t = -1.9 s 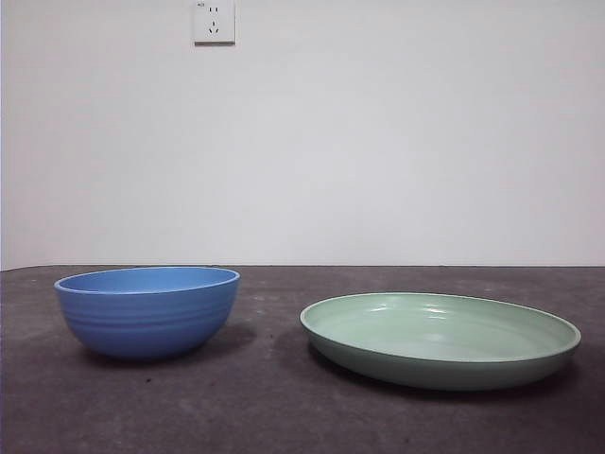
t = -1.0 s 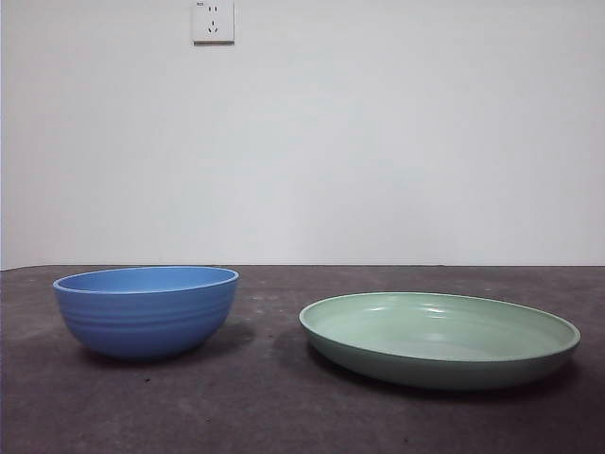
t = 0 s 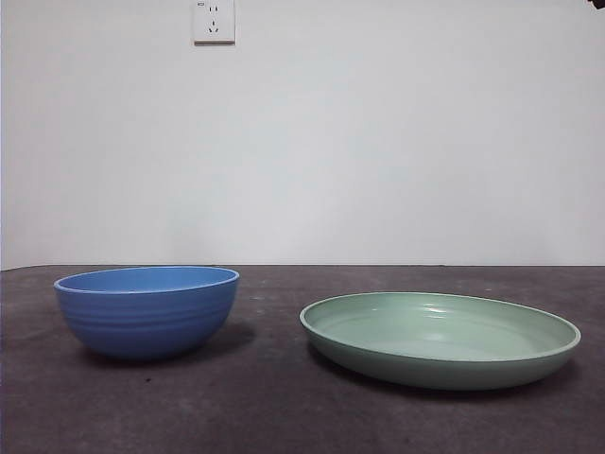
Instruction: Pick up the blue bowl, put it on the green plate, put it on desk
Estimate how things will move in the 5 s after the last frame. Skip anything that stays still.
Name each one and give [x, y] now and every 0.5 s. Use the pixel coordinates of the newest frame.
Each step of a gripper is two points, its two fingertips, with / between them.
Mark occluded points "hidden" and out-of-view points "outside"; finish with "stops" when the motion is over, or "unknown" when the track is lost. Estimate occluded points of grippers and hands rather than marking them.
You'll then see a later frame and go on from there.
blue bowl: [147, 312] [147, 312] [147, 312] [147, 312] [147, 312] [147, 312] [143, 307] [192, 256] [352, 212] [420, 279] [439, 308]
left gripper: outside outside [68, 35]/[90, 15] [44, 85]/[119, 21] [34, 174]/[122, 114] [29, 270]/[125, 218] [45, 299]/[98, 280] [111, 248]/[133, 247] [271, 210]/[288, 208] [334, 267]/[350, 265] [321, 247]/[405, 224]
right gripper: [589, 0]/[597, 8] [577, 3]/[588, 14] [577, 3]/[588, 14] outside outside outside outside outside outside outside outside

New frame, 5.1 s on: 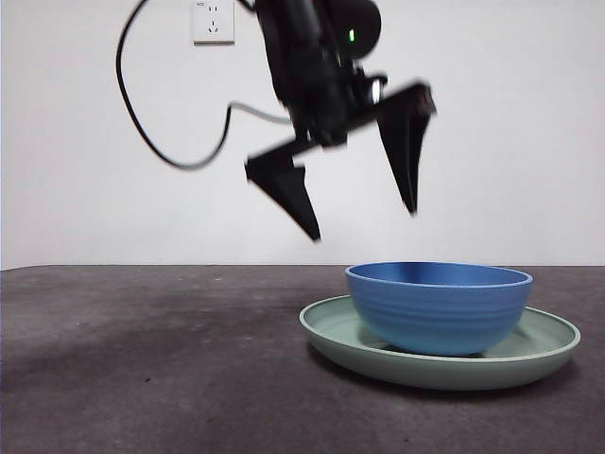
blue bowl: [440, 308] [440, 308] [440, 308] [440, 308] [440, 308] [434, 308] [430, 309] [411, 287] [309, 268] [250, 290] [247, 309]
green plate: [440, 340] [440, 340] [440, 340] [440, 340] [440, 340] [440, 340] [438, 342] [424, 320] [318, 305] [253, 327] [246, 342]
left gripper: [317, 239]/[413, 213] [246, 66]/[321, 14] [118, 29]/[126, 21] [82, 13]/[91, 6] stops
right gripper: outside outside outside [570, 42]/[603, 62] [556, 212]/[603, 234] [533, 305]/[603, 326] [532, 333]/[579, 334] [515, 299]/[539, 287] [418, 277]/[439, 266] [363, 306]/[385, 296] [359, 267]/[411, 285]

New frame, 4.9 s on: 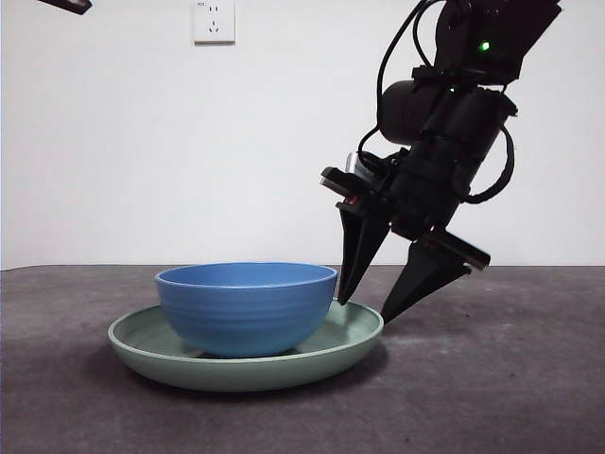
left gripper: [82, 13]/[91, 6] [82, 13]/[91, 6] [75, 20]/[84, 11] outside outside outside [55, 21]/[62, 10] outside outside outside outside
right gripper: [341, 304]/[383, 323] [426, 126]/[518, 144] outside outside outside outside outside outside outside outside outside

